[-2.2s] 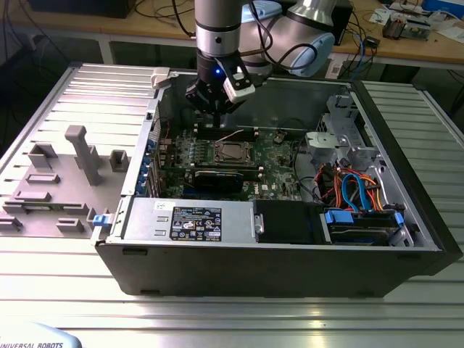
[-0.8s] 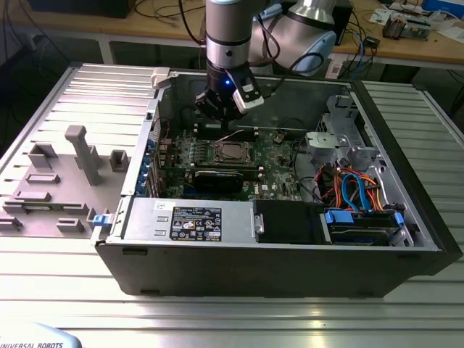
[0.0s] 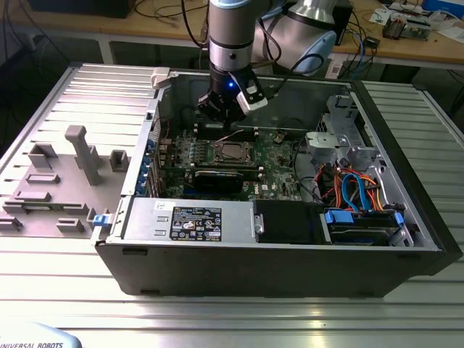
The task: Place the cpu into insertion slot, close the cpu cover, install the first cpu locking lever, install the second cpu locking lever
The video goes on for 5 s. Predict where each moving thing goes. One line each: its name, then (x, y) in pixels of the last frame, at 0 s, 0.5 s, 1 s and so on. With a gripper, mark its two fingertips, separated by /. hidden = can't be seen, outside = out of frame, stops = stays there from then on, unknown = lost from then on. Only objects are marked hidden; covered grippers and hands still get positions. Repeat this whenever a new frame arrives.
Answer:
gripper: (226, 132)/(226, 132) (228, 132)/(228, 132) (231, 131)/(231, 131) (233, 131)/(233, 131) (237, 132)/(236, 132) (238, 133)/(238, 133) (238, 135)/(238, 135) stops

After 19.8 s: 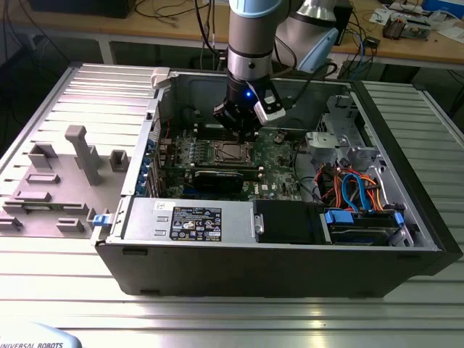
gripper: (241, 142)/(241, 142) (241, 145)/(241, 145) (241, 148)/(241, 148) (241, 149)/(241, 149) (242, 147)/(242, 147) (242, 151)/(242, 151) (242, 155)/(241, 155) (238, 157)/(238, 157) (231, 159)/(231, 159) (230, 159)/(230, 159) (221, 162)/(220, 162)

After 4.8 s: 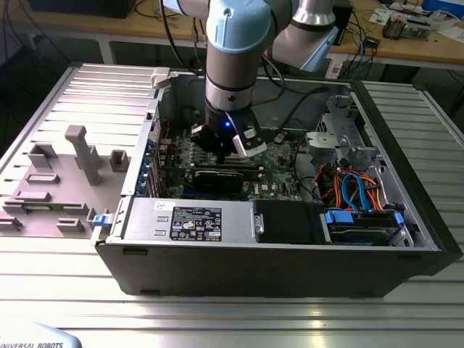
gripper: (226, 160)/(225, 160) (220, 162)/(220, 162) (220, 162)/(220, 162) (220, 162)/(220, 162) (219, 163)/(219, 163) (216, 164)/(216, 164) stops

